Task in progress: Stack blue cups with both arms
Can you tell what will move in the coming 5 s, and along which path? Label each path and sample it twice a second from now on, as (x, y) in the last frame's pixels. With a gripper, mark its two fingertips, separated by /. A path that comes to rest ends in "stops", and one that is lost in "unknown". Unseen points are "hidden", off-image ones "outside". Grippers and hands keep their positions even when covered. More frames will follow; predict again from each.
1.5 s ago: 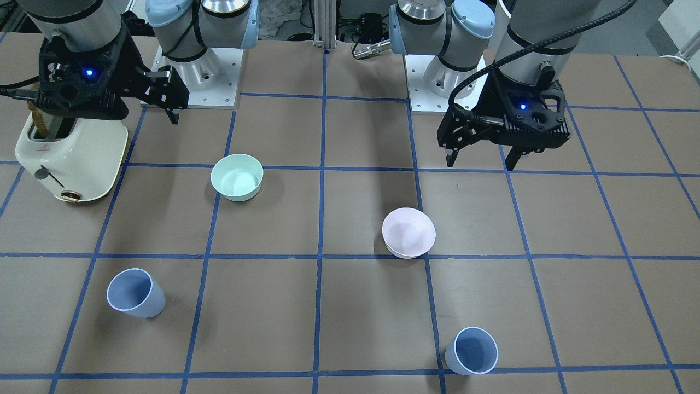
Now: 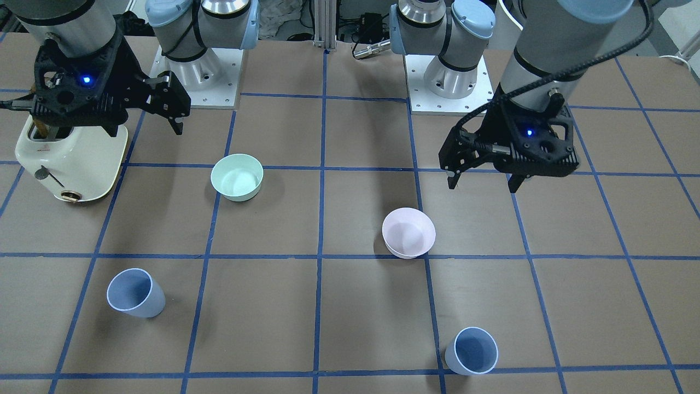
blue cup: (136, 293) (136, 293) (136, 293) (136, 293) (136, 293) (136, 293) (135, 293) (135, 291) (131, 284) (207, 261) (284, 238)
blue cup: (471, 351) (471, 351) (471, 351) (469, 351) (432, 339) (395, 327) (358, 307) (322, 276) stops
robot's left gripper: (507, 190)/(452, 186) (509, 285)/(453, 280) (490, 347)/(440, 340) (479, 362)/(438, 356) (459, 359)/(455, 358) (411, 345)/(408, 345) (311, 296)/(308, 295) (303, 277)/(301, 277) (311, 278)/(298, 277) (368, 246)/(319, 241) (447, 159)/(395, 149)
robot's right gripper: (179, 131)/(119, 133) (176, 134)/(116, 135) (149, 148)/(89, 147) (106, 229)/(48, 225) (115, 284)/(61, 281) (134, 296)/(86, 294) (137, 294)/(105, 293) (121, 291)/(119, 291) (112, 285)/(109, 285) (170, 268)/(168, 268) (267, 238)/(264, 237)

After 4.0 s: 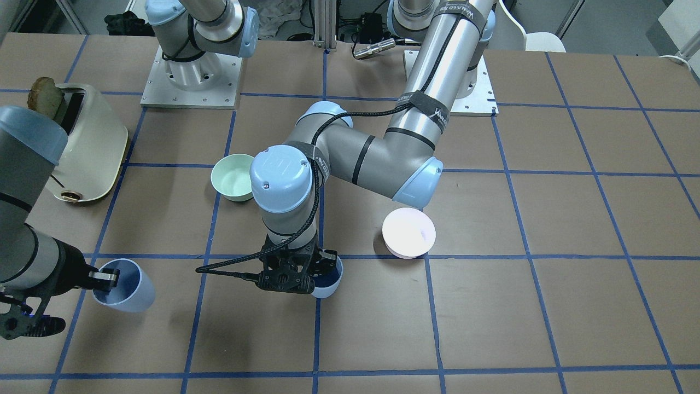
blue cup: (125, 286) (201, 263) (278, 240) (309, 235) (316, 239) (324, 244) (324, 251) (322, 260) stops
robot's left gripper: (310, 279)/(299, 278) (362, 251)/(315, 246) (443, 164)/(391, 154) (474, 158)/(422, 149) (480, 164)/(428, 157) stops
robot's right gripper: (111, 286)/(109, 286) (162, 270)/(160, 270) (261, 240)/(259, 240) (306, 222)/(304, 222) (309, 233)/(306, 233) (308, 239)/(305, 239) (305, 241)/(301, 241) (313, 244)/(286, 240) (274, 231)/(225, 223) (204, 185)/(149, 178) (185, 158)/(129, 149)

